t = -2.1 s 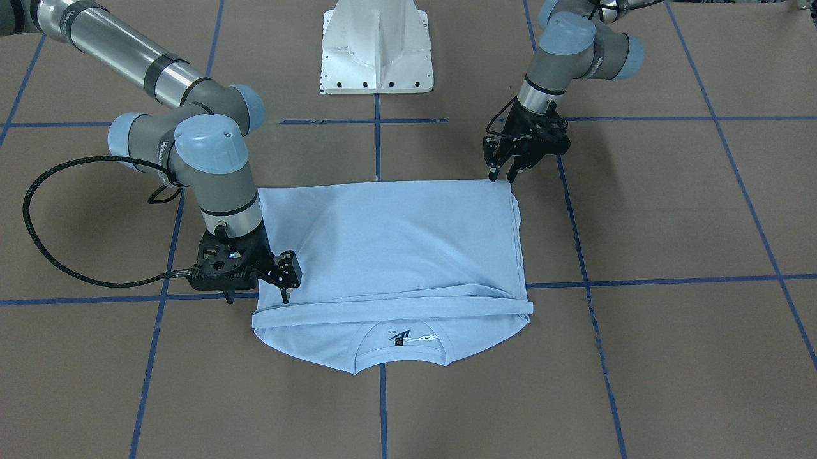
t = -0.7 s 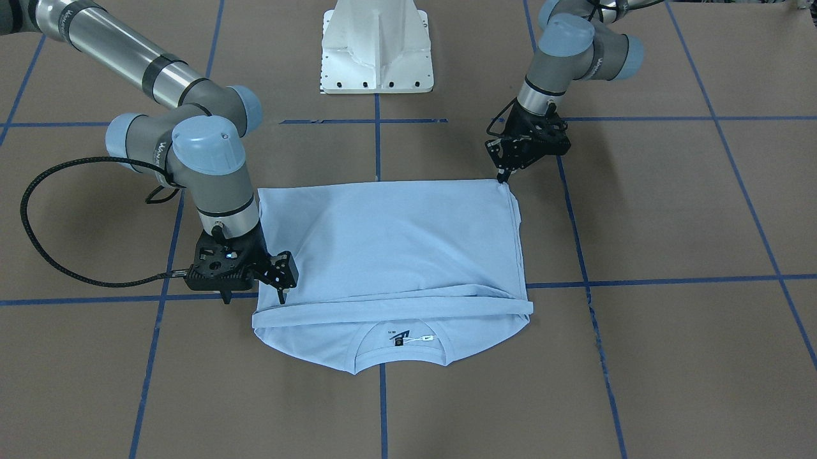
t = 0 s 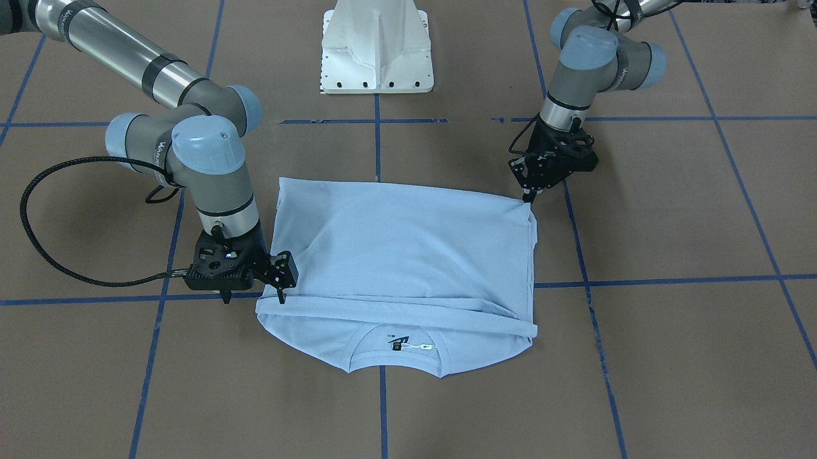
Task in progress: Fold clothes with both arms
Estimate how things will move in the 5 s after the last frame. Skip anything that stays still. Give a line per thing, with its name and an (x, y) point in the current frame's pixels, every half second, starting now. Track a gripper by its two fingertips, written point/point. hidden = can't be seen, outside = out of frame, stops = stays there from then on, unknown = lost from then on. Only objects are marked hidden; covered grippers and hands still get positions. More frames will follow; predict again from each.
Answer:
light blue T-shirt: (401, 273) (428, 300) (455, 322) (465, 331) (465, 331) (465, 331) (465, 331) (465, 331) (465, 330) (438, 306) (390, 263)
robot's left gripper: (525, 202)/(524, 202) (573, 276)/(573, 276) (613, 367)/(613, 367) (628, 382)/(608, 381) (638, 355)/(586, 348) stops
robot's right gripper: (282, 300)/(232, 300) (282, 300)/(232, 300) (283, 299)/(233, 299) (304, 291)/(255, 290) (352, 286)/(308, 281) (345, 288)/(317, 284) (347, 284)/(324, 280) (348, 281)/(329, 279) (342, 279)/(341, 278) (319, 245)/(318, 245) (303, 172)/(302, 172)

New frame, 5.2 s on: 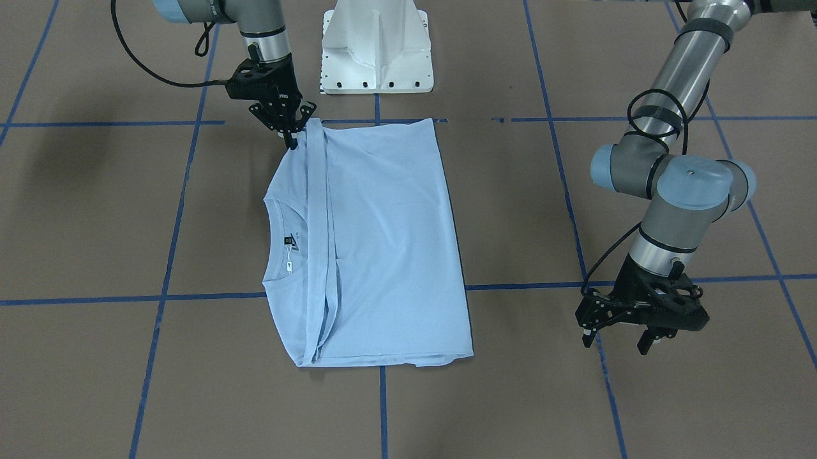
light blue T-shirt: (369, 245) (367, 243) (365, 240) (364, 238) (364, 238) (364, 238) (364, 238) (362, 236) (358, 233) (355, 231) (352, 229)
robot's right gripper: (294, 150)/(293, 150) (300, 135)/(290, 135) (323, 117)/(283, 123) (322, 117)/(292, 123) (315, 119)/(304, 122) (314, 119)/(310, 120) (308, 121)/(307, 121) (282, 124)/(281, 124) (285, 115)/(284, 115) (303, 117)/(278, 119) (314, 140)/(272, 146)

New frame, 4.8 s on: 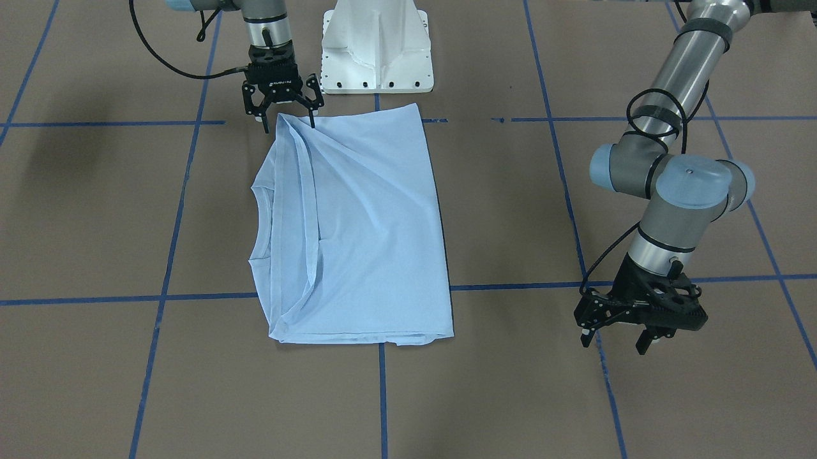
robot's right gripper: (312, 127)/(272, 132) (318, 147)/(277, 154) (313, 145)/(273, 152) (307, 145)/(267, 152) (295, 141)/(254, 147) (280, 142)/(238, 146) (318, 137)/(276, 142) (311, 147)/(291, 149) (304, 151)/(293, 152) (299, 151)/(299, 151) (275, 151)/(275, 151)

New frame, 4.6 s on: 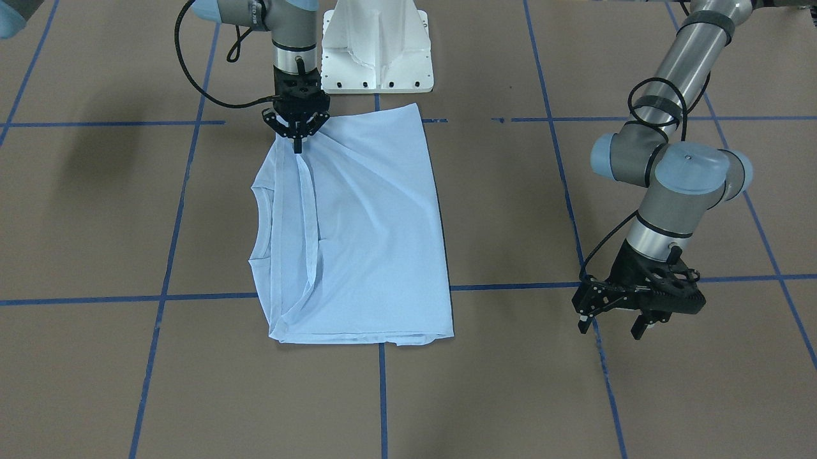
robot's left gripper: (632, 337)/(582, 331) (631, 337)/(582, 331) (631, 336)/(581, 330) (601, 300)/(556, 295) (527, 200)/(492, 192) (469, 142)/(439, 138) (431, 122)/(407, 122) (425, 116)/(403, 116) (422, 115)/(402, 115) (418, 117)/(401, 117) (416, 119)/(402, 119)
robot's right gripper: (297, 151)/(297, 151) (270, 150)/(270, 150) (285, 149)/(268, 149) (314, 142)/(273, 148) (299, 140)/(261, 147) (296, 145)/(259, 151) (295, 147)/(258, 152) (294, 151)/(257, 155) (294, 152)/(257, 156) stops

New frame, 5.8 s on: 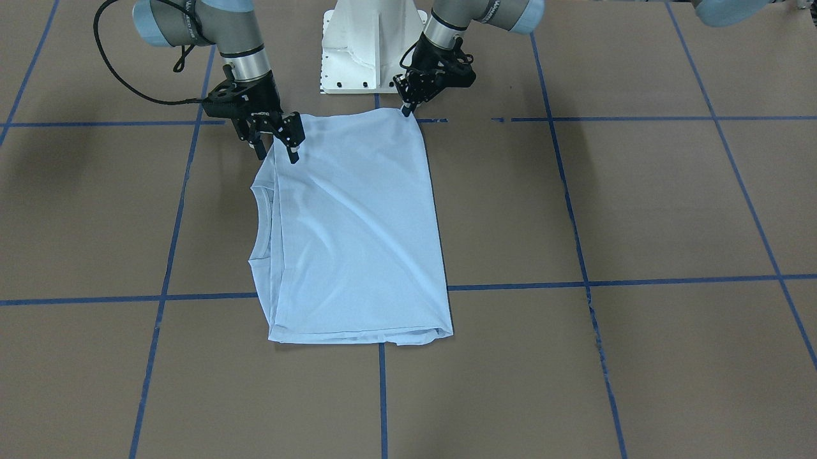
light blue T-shirt: (352, 229) (352, 229) (352, 229) (352, 229) (353, 228) (360, 203) (367, 179) (373, 181) (376, 207) (375, 223) (375, 228)
robot's left gripper: (406, 117)/(405, 117) (405, 116)/(405, 116) (406, 116)/(405, 116) (406, 116)/(405, 116) (405, 115)/(404, 115) (403, 92)/(402, 92) (414, 36)/(413, 36) (425, 50)/(424, 50) (435, 116)/(434, 116) (447, 180)/(446, 180) (457, 228)/(456, 228)
robot's right gripper: (294, 163)/(266, 159) (293, 158)/(264, 153) (293, 154)/(267, 149) (292, 153)/(273, 149) (288, 150)/(286, 150) (294, 137)/(293, 137) (292, 101)/(291, 101) (317, 114)/(316, 114) (331, 167)/(329, 166) (321, 207)/(319, 206) (314, 234)/(313, 233)

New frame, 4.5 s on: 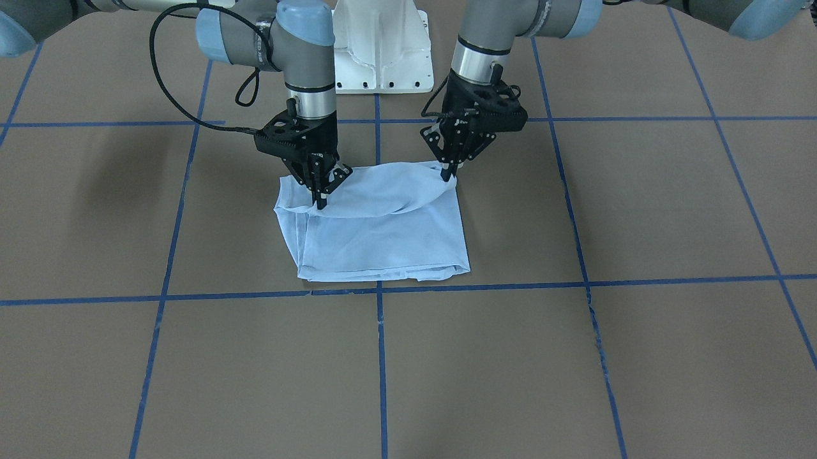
light blue T-shirt: (375, 223) (375, 228) (374, 231) (370, 234) (369, 235) (368, 236) (368, 236) (365, 241) (358, 251) (352, 261) (352, 261)
robot's left gripper: (447, 181)/(446, 181) (457, 228)/(456, 228) (459, 253)/(458, 253) (459, 259)/(458, 259) (488, 249)/(457, 249) (502, 243)/(457, 242) (502, 243)/(457, 242) (502, 243)/(457, 242) (502, 243)/(457, 242) (502, 242)/(457, 241) (500, 233)/(454, 230)
robot's right gripper: (321, 207)/(319, 207) (314, 234)/(313, 234) (310, 241)/(308, 240) (305, 250)/(297, 248) (350, 235)/(309, 229) (382, 209)/(338, 207) (387, 221)/(343, 219) (353, 262)/(307, 261) (321, 326)/(270, 330) (347, 323)/(295, 333) (337, 309)/(284, 317)

